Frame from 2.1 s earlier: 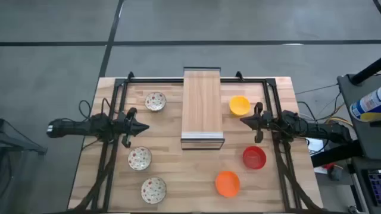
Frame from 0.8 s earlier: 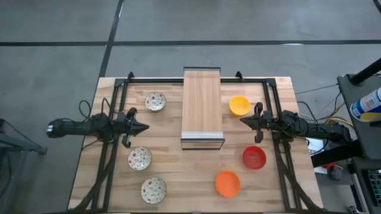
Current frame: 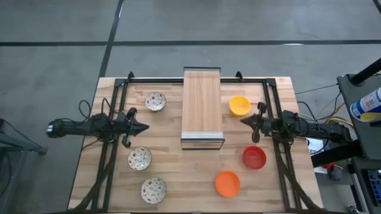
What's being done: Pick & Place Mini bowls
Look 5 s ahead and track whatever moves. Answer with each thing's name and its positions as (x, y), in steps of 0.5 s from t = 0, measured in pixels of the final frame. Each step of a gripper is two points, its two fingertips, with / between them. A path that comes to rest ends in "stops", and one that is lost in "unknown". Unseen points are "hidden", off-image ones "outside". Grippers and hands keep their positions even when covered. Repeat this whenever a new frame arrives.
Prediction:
robot's left gripper: (148, 127)/(148, 127) (148, 127)/(148, 127) (148, 127)/(148, 127) (145, 124)/(145, 124) (131, 101)/(131, 101) (143, 103)/(142, 103) (148, 102)/(152, 105) (158, 105)/(162, 111) (159, 104)/(162, 111) stops
robot's right gripper: (240, 123)/(240, 123) (242, 113)/(242, 113) (245, 109)/(245, 109) (244, 114)/(244, 114) (241, 118)/(241, 118) (236, 121)/(236, 121) (235, 120)/(235, 120) (235, 119)/(235, 119) stops

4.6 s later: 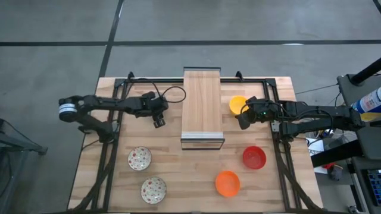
white floral patterned bowl: hidden hidden hidden hidden (180, 80) (193, 80) (198, 81) stops
robot's left gripper: (161, 106)/(163, 112) (160, 108)/(161, 112) (160, 108)/(160, 108) (166, 96)/(166, 96) (186, 88)/(186, 88) (196, 91)/(196, 91) (199, 90)/(199, 90) (200, 90)/(200, 91) (199, 90)/(199, 91) (198, 91)/(198, 93) (200, 88)/(199, 90)

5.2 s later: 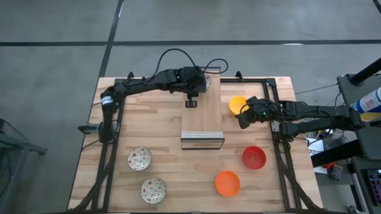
robot's left gripper: (198, 87)/(198, 89) (197, 89)/(197, 91) (183, 98)/(183, 100) (169, 109)/(169, 112) (155, 122)/(156, 124) (147, 129)/(148, 131) (152, 134)/(152, 136) (152, 136)/(153, 138) (150, 142)/(151, 144) (145, 146)/(145, 148) (143, 147)/(142, 149)

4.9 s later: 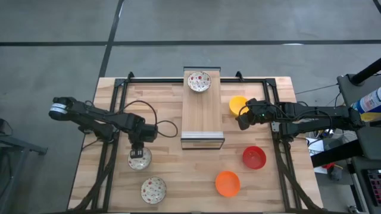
white floral patterned bowl: (140, 158) (140, 159) (139, 160) (139, 160) (139, 160) (138, 160) (139, 163) stops
robot's left gripper: (143, 147)/(142, 149) (143, 147)/(143, 149) (144, 147)/(144, 149) (144, 148)/(144, 150) (145, 148)/(145, 150) (142, 149)/(142, 151) (140, 154)/(140, 156) (137, 148)/(137, 150) (136, 149)/(136, 150) (136, 150)/(137, 152) (141, 151)/(142, 152)

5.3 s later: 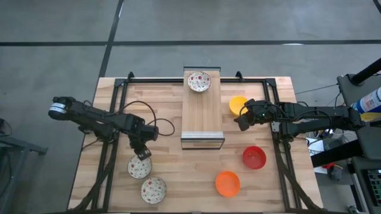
white floral patterned bowl: (140, 166) (140, 166) (140, 167) (140, 166) (142, 165) (145, 159) (156, 136) (168, 114) (182, 90) (201, 66) (200, 74)
robot's left gripper: (143, 153)/(143, 155) (142, 154)/(143, 155) (141, 153)/(141, 155) (141, 156)/(141, 158) (142, 157)/(142, 158) (144, 152)/(144, 152) (147, 138)/(147, 138) (157, 112)/(157, 112) (172, 80)/(172, 80) (191, 64)/(191, 64) (190, 71)/(190, 71)

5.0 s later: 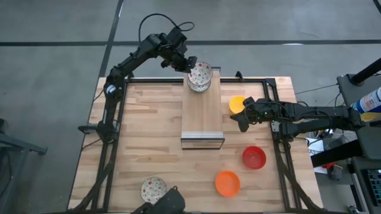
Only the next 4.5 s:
white floral patterned bowl: (200, 74) (198, 78) (199, 80) stops
robot's left gripper: (190, 71)/(190, 71) (188, 75)/(188, 75) (189, 77)/(189, 77) (188, 77)/(191, 77) (187, 74)/(190, 75) (181, 88)/(183, 90) (172, 112)/(174, 114) (155, 151)/(156, 155) (154, 168)/(154, 172) (153, 177)/(152, 181)

